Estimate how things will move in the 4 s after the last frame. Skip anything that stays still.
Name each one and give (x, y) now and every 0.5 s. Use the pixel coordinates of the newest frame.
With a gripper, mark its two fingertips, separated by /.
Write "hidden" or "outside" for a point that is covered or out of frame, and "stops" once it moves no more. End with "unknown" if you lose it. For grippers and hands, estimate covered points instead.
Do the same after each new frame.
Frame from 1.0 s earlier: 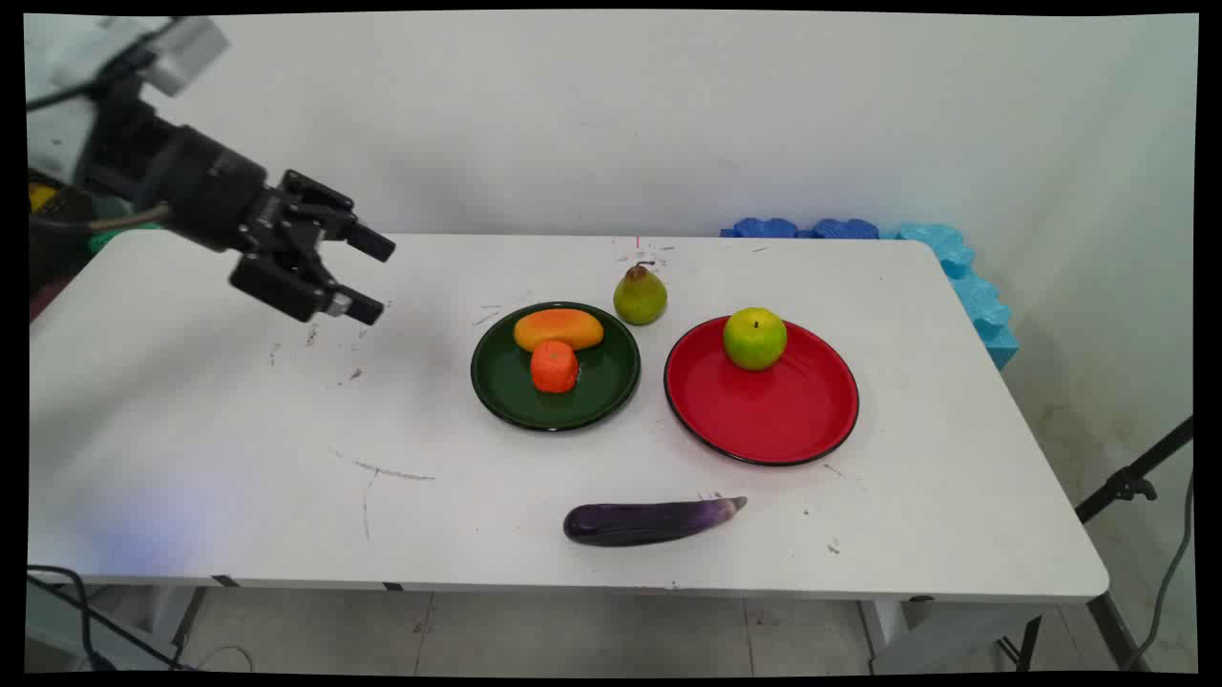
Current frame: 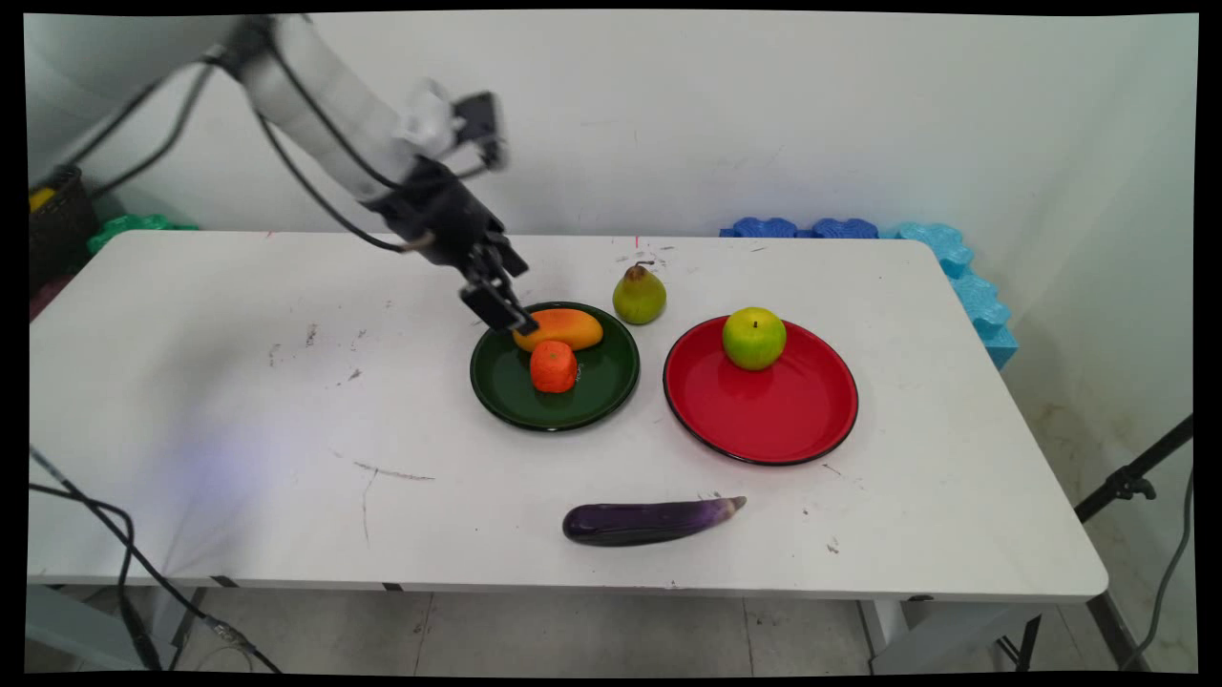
small red-orange fruit: (554, 366) (554, 366) (554, 366) (552, 378) (570, 373) (598, 359) (614, 387) (628, 426) (642, 464)
black robot gripper: (531, 328)/(523, 269) (560, 370)/(552, 313) (563, 391)/(561, 336) (566, 394)/(564, 353) (585, 385)/(586, 349) (613, 371)/(616, 335) (631, 400)/(633, 363) (646, 439)/(647, 401) (661, 479)/(661, 439)

